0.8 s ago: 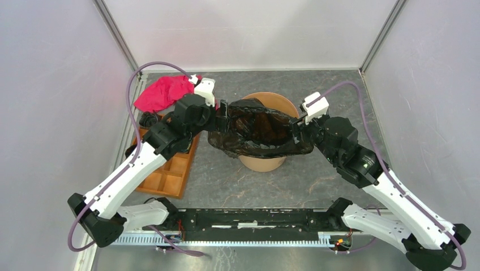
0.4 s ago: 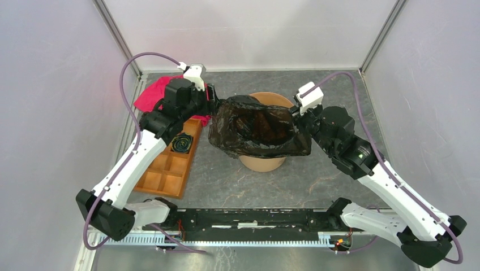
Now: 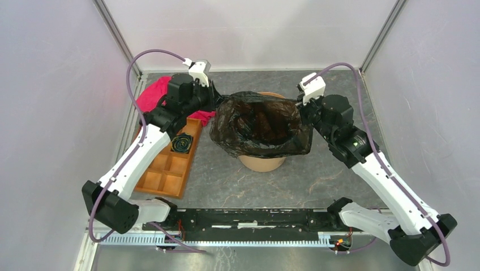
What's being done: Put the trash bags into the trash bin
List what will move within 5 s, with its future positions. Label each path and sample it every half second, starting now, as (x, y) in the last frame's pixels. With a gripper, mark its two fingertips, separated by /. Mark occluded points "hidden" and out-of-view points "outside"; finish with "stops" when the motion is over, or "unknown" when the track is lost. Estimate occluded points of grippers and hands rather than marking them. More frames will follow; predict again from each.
robot's left gripper: (221, 98)/(224, 98) (229, 93)/(229, 93) (233, 96)/(233, 96) (228, 114)/(228, 114) (197, 111)/(214, 106) (210, 131)/(220, 123) (222, 137)/(225, 134) (229, 146)/(229, 146) stops
robot's right gripper: (298, 101)/(299, 101) (298, 98)/(298, 98) (295, 107)/(295, 107) (294, 111)/(297, 110) (311, 113)/(334, 108) (302, 130)/(321, 125) (298, 137)/(308, 134) (298, 145)/(301, 144) (307, 140)/(322, 138) (299, 144)/(317, 138) (289, 156)/(303, 146)

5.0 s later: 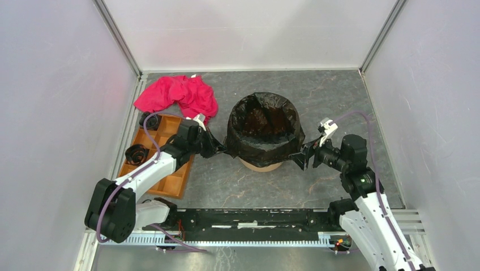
black trash bag: (264, 130) (264, 130) (264, 130) (263, 130) (263, 130) (263, 130) (264, 131) (275, 137) (311, 157) (327, 161) (331, 162)
tan round trash bin: (263, 132) (263, 132) (263, 132) (263, 132) (263, 132) (263, 132) (264, 132) (276, 138) (312, 156) (326, 161) (330, 162)
robot's left gripper: (226, 149)/(226, 149) (228, 149)/(228, 149) (228, 150)/(228, 150) (213, 142)/(225, 138) (201, 138)/(218, 134) (196, 134)/(214, 130) (194, 133)/(213, 130) (194, 133)/(213, 130) (195, 135)/(213, 133) (196, 135)/(215, 134) (196, 125)/(215, 124)
robot's right gripper: (289, 155)/(301, 146) (294, 152)/(294, 152) (298, 151)/(311, 147) (295, 113)/(312, 104) (259, 116)/(263, 112) (259, 120)/(268, 112) (258, 142)/(269, 131) (281, 162)/(294, 150) (307, 178)/(328, 171) (319, 183)/(342, 180) (312, 149)/(338, 147)

